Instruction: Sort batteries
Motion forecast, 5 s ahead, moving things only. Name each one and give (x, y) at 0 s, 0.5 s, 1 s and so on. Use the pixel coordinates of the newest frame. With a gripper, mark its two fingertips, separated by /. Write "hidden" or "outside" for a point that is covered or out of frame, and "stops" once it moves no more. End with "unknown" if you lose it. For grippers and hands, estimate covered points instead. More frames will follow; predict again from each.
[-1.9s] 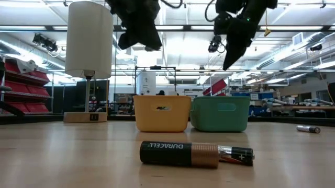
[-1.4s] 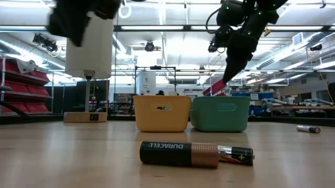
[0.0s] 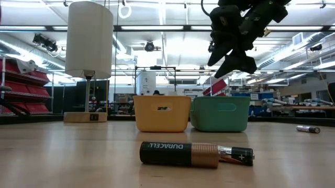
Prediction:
dark cylindrical battery: hidden hidden hidden hidden hidden hidden (94, 77) (146, 71) hidden hidden hidden
robot's left gripper: outside outside outside outside outside outside (108, 73)/(120, 63) (146, 87)/(160, 80) (147, 91)/(163, 84) stops
robot's right gripper: (210, 65)/(216, 75) (210, 63)/(217, 74) (210, 63)/(217, 74) (211, 63)/(217, 74) (211, 64)/(216, 74) (215, 67)/(221, 77) (273, 93)/(276, 95) (281, 93)/(289, 96) (298, 102)/(306, 104) (309, 120)/(321, 122) (297, 120)/(309, 122)

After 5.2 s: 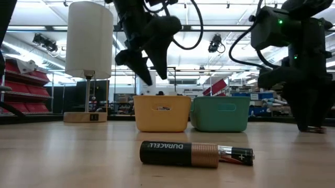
slim silver and black battery: (314, 130) (307, 125) (257, 89) (224, 89) hidden hidden hidden hidden hidden hidden hidden
robot's left gripper: (150, 86)/(164, 80) (155, 62)/(160, 60) (160, 60)/(164, 58) (180, 50)/(184, 46) (180, 49)/(186, 44) (181, 48)/(187, 43) (182, 47)/(188, 42) (179, 56)/(185, 50) (163, 68)/(169, 62) (180, 33)/(184, 26) (170, 7)/(174, 0)
robot's right gripper: (306, 130)/(316, 131) (298, 125)/(299, 125) (252, 91)/(253, 92) (220, 78)/(223, 82) (238, 74)/(242, 82) (289, 65)/(295, 73) outside outside outside outside outside

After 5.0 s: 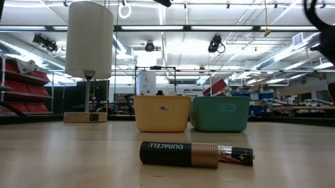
black and copper battery: hidden (230, 66) (180, 73) hidden hidden hidden hidden hidden hidden hidden hidden
robot's left gripper: (170, 7)/(174, 0) (163, 2)/outside (145, 11)/(149, 7) (108, 39)/(107, 34) (6, 86)/outside outside outside outside outside outside (114, 72)/(112, 70)
robot's right gripper: outside (259, 79)/(262, 82) (170, 62)/(172, 67) (166, 71)/(173, 79) (174, 45)/(179, 52) (177, 46)/(182, 53) (177, 46)/(183, 53) (183, 51)/(189, 58) (189, 44)/(193, 50) (236, 55)/(237, 56) (282, 81)/(281, 82)

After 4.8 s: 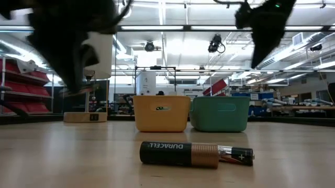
slim silver and black battery: (77, 90) (163, 50) hidden hidden hidden hidden hidden hidden hidden hidden hidden
robot's left gripper: (75, 95)/(72, 94) (161, 55)/(161, 53) (203, 63)/(204, 61) (210, 73)/(214, 70) (209, 62)/(213, 58) (196, 68)/(199, 67) (185, 67)/(185, 67) (171, 59)/(171, 59) (150, 40)/(150, 40) (162, 30)/(161, 29) (101, 56)/(100, 56)
robot's right gripper: (253, 67)/(253, 67) (323, 92)/(320, 93) outside outside outside outside outside outside outside outside outside

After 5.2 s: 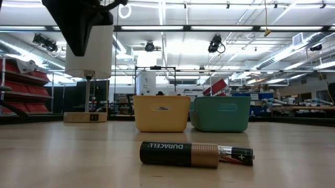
slim silver and black battery: hidden hidden hidden hidden hidden hidden hidden hidden hidden (270, 68) (216, 80)
robot's left gripper: (81, 56)/(80, 56) (96, 54)/(95, 54) (155, 51)/(155, 50) (169, 58)/(169, 58) (162, 61)/(162, 61) (145, 68)/(145, 67) (145, 59)/(145, 59) (157, 47)/(157, 47) (164, 42)/(164, 42) (178, 48)/(178, 47) (175, 59)/(175, 57)
robot's right gripper: outside outside (270, 81)/(271, 82) (228, 82)/(228, 85) (244, 80)/(240, 86) outside/(329, 96) outside outside outside (269, 66)/(269, 67) (217, 81)/(218, 82)

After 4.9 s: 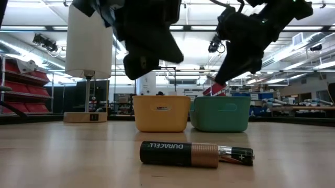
black and copper Duracell battery: (179, 155) (179, 155) (179, 155) (179, 155) (184, 153) (192, 149) (202, 141) (213, 133) (215, 130) stops
slim silver and black battery: (226, 154) (226, 154) (226, 154) (226, 154) (226, 153) (228, 150) (232, 142) (237, 134) (239, 131) stops
robot's left gripper: (179, 60)/(179, 59) (183, 52)/(183, 46) (219, 58)/(213, 45) (203, 99)/(196, 96) (204, 107)/(196, 106) (214, 155)/(206, 164) (213, 156)/(209, 163) (257, 84)/(263, 80) (241, 123)/(245, 122) (236, 81)/(241, 74) (208, 114)/(214, 105)
robot's right gripper: (218, 81)/(219, 82) (209, 59)/(213, 68) (254, 38)/(252, 51) (276, 47)/(273, 58) (269, 48)/(268, 59) (268, 46)/(267, 58) (269, 47)/(269, 58) (286, 55)/(282, 64) (291, 85)/(290, 93) (292, 104)/(293, 113) (294, 119)/(296, 125)

